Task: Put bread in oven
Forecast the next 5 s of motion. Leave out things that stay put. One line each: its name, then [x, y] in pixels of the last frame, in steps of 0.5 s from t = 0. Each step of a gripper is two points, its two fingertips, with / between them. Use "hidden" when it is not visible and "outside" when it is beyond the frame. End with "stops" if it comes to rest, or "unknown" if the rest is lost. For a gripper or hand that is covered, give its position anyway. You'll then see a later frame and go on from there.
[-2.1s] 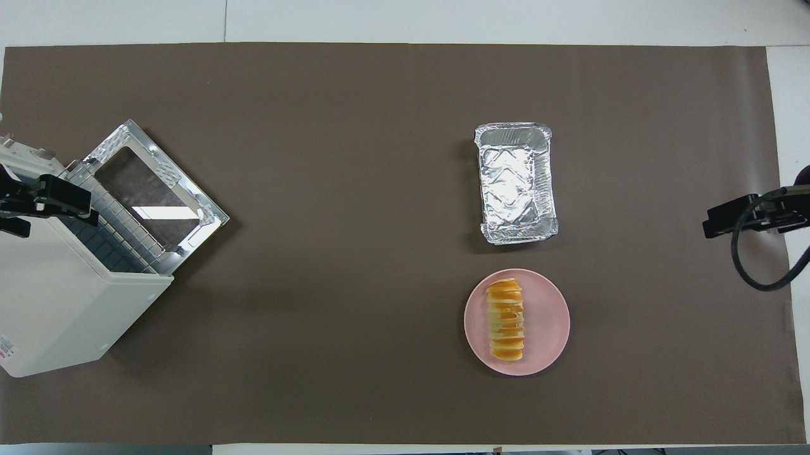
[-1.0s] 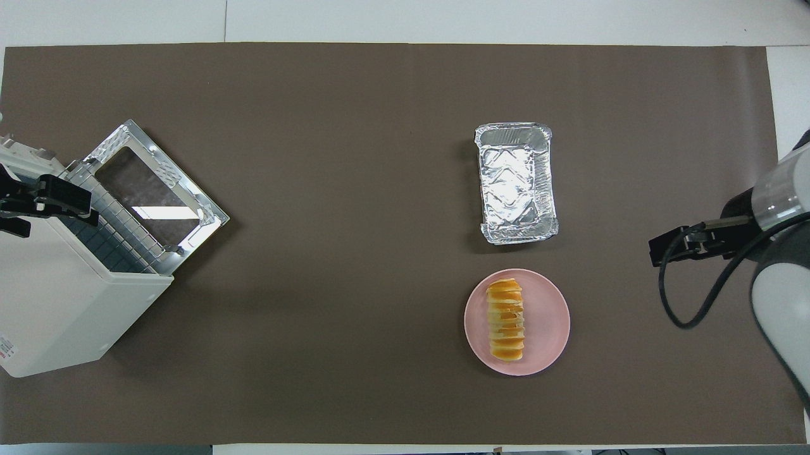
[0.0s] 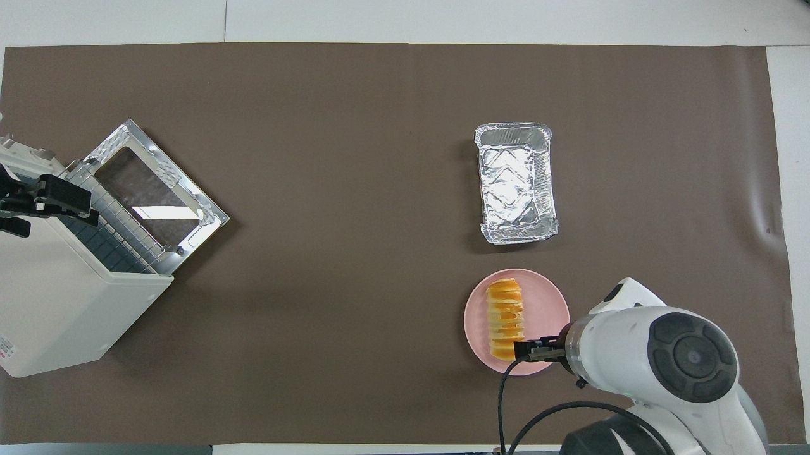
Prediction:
golden ridged bread loaf: [506, 320] [506, 320] [506, 319] [505, 316] [511, 294] [528, 246] [527, 194] [515, 180] [515, 184] stops
robot's right gripper: [578, 344]/[524, 347] [539, 340]/[491, 342] [530, 333]/[485, 334] [515, 330]/[496, 331] [507, 310]/[500, 310] [539, 257]/[532, 257] [533, 206]/[526, 206] [527, 190]/[521, 191] [522, 196]/[516, 197] [537, 190]/[504, 194] [586, 175]/[539, 176]

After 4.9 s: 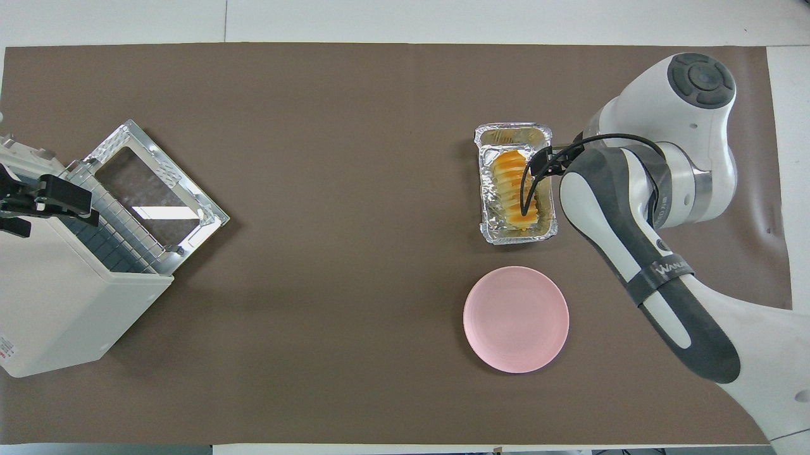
golden ridged bread loaf: [515, 190] [515, 190] [519, 190] [523, 186] [497, 166] [390, 187] [343, 223] [339, 233] stops
aluminium foil tray: [516, 183] [516, 183] [519, 183] [519, 180] [491, 159] [380, 180] [334, 219] [332, 227] stops
robot's left gripper: [91, 218]/[26, 229] [91, 218]/[26, 229] [91, 218]/[26, 229] [91, 218]/[26, 229] [91, 218]/[26, 229] [91, 218]/[26, 229] [91, 218]/[26, 229] [91, 218]/[26, 229] [91, 218]/[26, 229] [97, 212]/[32, 221] [277, 182]/[217, 185]
robot's right gripper: [584, 173]/[537, 175] [577, 190]/[534, 191] [554, 194]/[544, 195] [549, 187]/[548, 187] [513, 164]/[512, 164] [392, 199]/[391, 199] [360, 230]/[359, 230] [371, 242]/[357, 242] [427, 207]/[378, 196] [606, 190]/[549, 185] [723, 204]/[662, 214]

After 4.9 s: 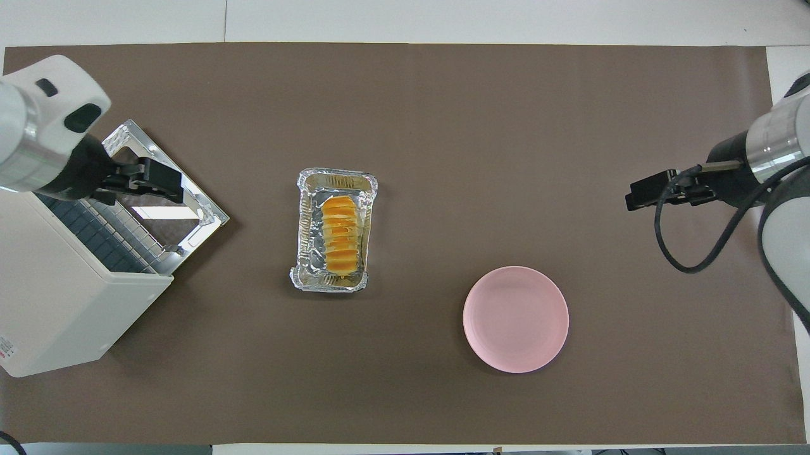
golden ridged bread loaf: [340, 235] [340, 235] [340, 235] [340, 235] hidden hidden hidden [171, 176] [123, 203] [110, 219] [97, 229]
aluminium foil tray: [334, 230] [334, 230] [334, 230] [334, 230] [337, 231] [332, 231] [224, 196] [157, 182] [106, 202] [94, 211] [82, 215]
robot's left gripper: [254, 186]/[193, 188] [367, 191]/[315, 189] [391, 230]/[343, 225] [399, 246]/[354, 241] [384, 248]/[366, 247] [361, 240]/[360, 240] [251, 169]/[250, 170] [186, 172]/[185, 172] [150, 185]/[149, 185] [141, 206]/[140, 206] [120, 222]/[119, 222]
robot's right gripper: [720, 204]/[660, 213] [760, 210]/[696, 221] [787, 207]/[721, 217] [785, 198]/[719, 209] [776, 199]/[712, 209] [781, 200]/[716, 209] stops

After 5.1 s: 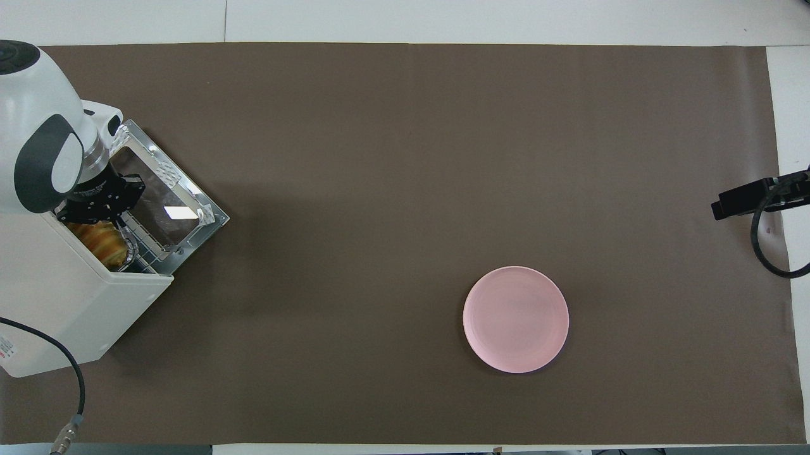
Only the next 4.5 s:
robot's left gripper: [120, 222]/[119, 222] [121, 210]/[101, 220] [143, 178]/[90, 202] [123, 156]/[62, 175] [111, 174]/[45, 185] [78, 198]/[11, 209] [82, 208]/[16, 215] stops

